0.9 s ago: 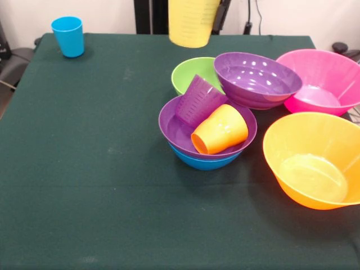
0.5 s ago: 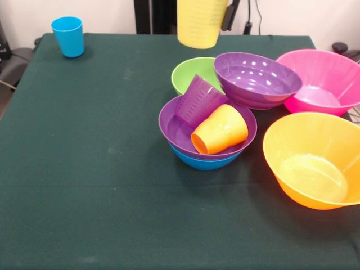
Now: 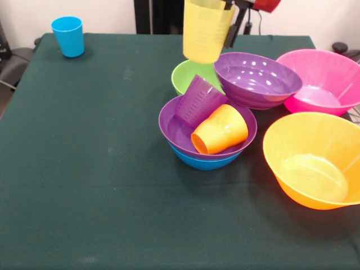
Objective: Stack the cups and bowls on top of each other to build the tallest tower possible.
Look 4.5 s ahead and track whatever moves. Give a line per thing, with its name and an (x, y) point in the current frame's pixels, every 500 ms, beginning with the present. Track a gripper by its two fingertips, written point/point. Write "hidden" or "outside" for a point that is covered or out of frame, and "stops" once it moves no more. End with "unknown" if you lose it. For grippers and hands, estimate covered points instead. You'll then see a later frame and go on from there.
translucent yellow cup: (207, 30) (209, 46) (226, 61) (238, 64) (246, 48) (246, 30) (241, 28) (229, 40) (217, 64) (218, 67)
gripper: (225, 46)/(225, 46) (225, 64)/(225, 64) (238, 77)/(238, 77) (258, 83)/(258, 83) (265, 69)/(265, 69) (267, 42)/(267, 42) (260, 43)/(260, 43) (245, 58)/(245, 58) (233, 81)/(233, 81) (232, 92)/(232, 92)

